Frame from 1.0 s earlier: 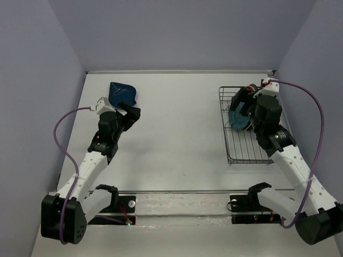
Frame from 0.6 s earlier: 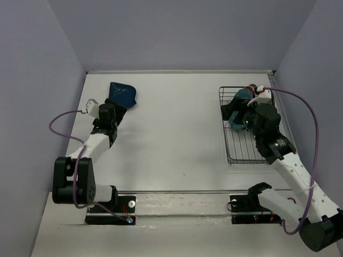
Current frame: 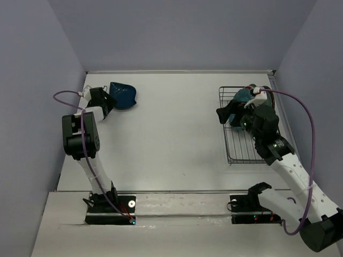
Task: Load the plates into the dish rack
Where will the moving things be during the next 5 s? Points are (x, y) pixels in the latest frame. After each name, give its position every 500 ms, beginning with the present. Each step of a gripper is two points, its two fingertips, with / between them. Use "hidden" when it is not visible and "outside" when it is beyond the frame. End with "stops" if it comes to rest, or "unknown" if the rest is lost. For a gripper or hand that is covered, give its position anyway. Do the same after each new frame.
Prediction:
dark blue leaf-shaped plate: (122, 95) (125, 95) (140, 101) (172, 118) (182, 117) (199, 111) (224, 101) (233, 106) (234, 110) (232, 110) (229, 110)
robot's left gripper: (105, 111)/(114, 102) (114, 99)/(114, 99) (132, 102)/(133, 102) (158, 121)/(158, 121) (165, 123)/(165, 123) (153, 117)/(164, 114) (131, 121)/(148, 122) (132, 124)/(149, 127) stops
robot's right gripper: (216, 109)/(232, 109) (212, 111)/(227, 110) (194, 115)/(207, 113) (189, 113)/(203, 112) (186, 120)/(190, 120) (203, 116)/(205, 116) (239, 86)/(243, 86) (241, 92)/(245, 91) (242, 97)/(246, 96) (236, 106)/(239, 105) (231, 98)/(249, 98)

